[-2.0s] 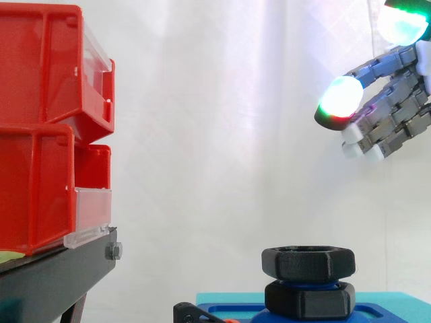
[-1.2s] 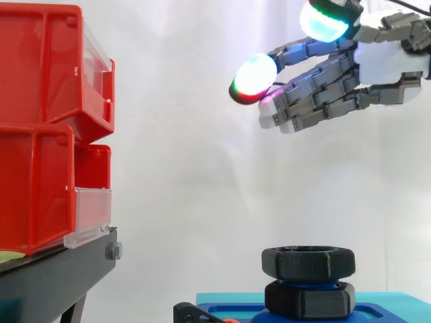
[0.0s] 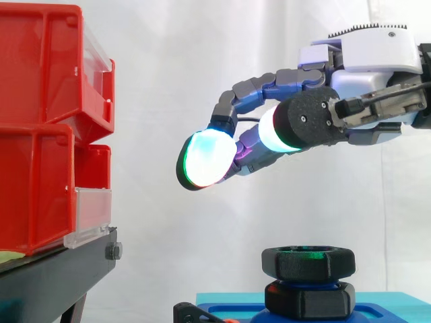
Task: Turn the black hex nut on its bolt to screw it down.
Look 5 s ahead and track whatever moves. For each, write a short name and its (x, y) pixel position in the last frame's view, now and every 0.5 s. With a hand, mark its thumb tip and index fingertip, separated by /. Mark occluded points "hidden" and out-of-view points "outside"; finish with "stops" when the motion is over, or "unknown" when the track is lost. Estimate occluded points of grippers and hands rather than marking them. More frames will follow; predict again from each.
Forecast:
five-fingered robot hand: (267, 131)/(199, 179) (279, 178)/(202, 219) (279, 191)/(209, 236) (269, 171)/(209, 266) (275, 179)/(220, 280) (280, 187)/(231, 293) (285, 193)/(240, 304) (290, 194)/(241, 301) (287, 176)/(238, 280) (282, 154)/(233, 259) (280, 134)/(224, 250)

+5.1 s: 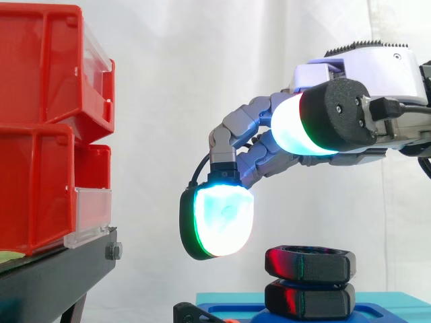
five-fingered robot hand: (280, 129)/(222, 249) (294, 164)/(230, 269) (307, 198)/(239, 289) (307, 193)/(241, 274) (301, 172)/(241, 244) (287, 145)/(228, 223) (294, 150)/(230, 239) (304, 180)/(238, 255) (314, 210)/(246, 271) (323, 213)/(267, 269) (304, 162)/(248, 223)

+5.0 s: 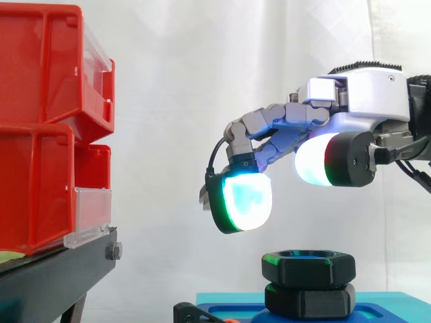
five-fingered robot hand: (304, 162)/(248, 223) (286, 189)/(226, 252) (294, 211)/(235, 276) (301, 233)/(245, 300) (298, 219)/(243, 289) (295, 205)/(242, 278) (292, 191)/(240, 267) (289, 169)/(226, 258) (303, 205)/(239, 284) (308, 225)/(242, 292) (310, 237)/(240, 293)

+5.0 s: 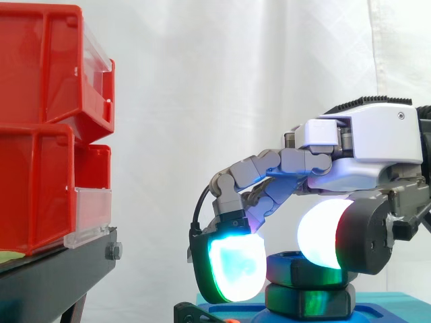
five-fingered robot hand: (310, 237)/(240, 293) (314, 241)/(242, 291) (331, 254)/(240, 293) (340, 259)/(239, 292) (340, 244)/(235, 284) (336, 226)/(228, 270) (340, 253)/(237, 284) (344, 274)/(245, 293) (349, 272)/(244, 289) (352, 276)/(242, 287) (355, 277)/(241, 287)

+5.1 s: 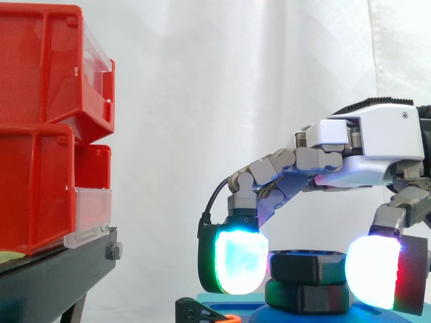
five-fingered robot hand: (356, 277)/(240, 287) (360, 280)/(239, 289) (361, 281)/(233, 289) (359, 285)/(232, 289) (356, 290)/(238, 290) (363, 249)/(247, 259) (374, 180)/(262, 206) (390, 128)/(289, 166) (424, 141)/(366, 177) (430, 156)/(386, 191) (430, 153)/(371, 190)

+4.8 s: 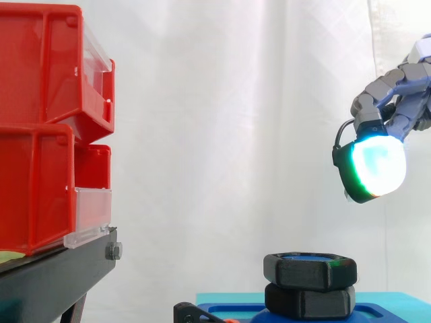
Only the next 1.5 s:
five-fingered robot hand: (430, 154)/(381, 188) (430, 151)/(355, 192) (430, 148)/(351, 189) (430, 147)/(350, 188)

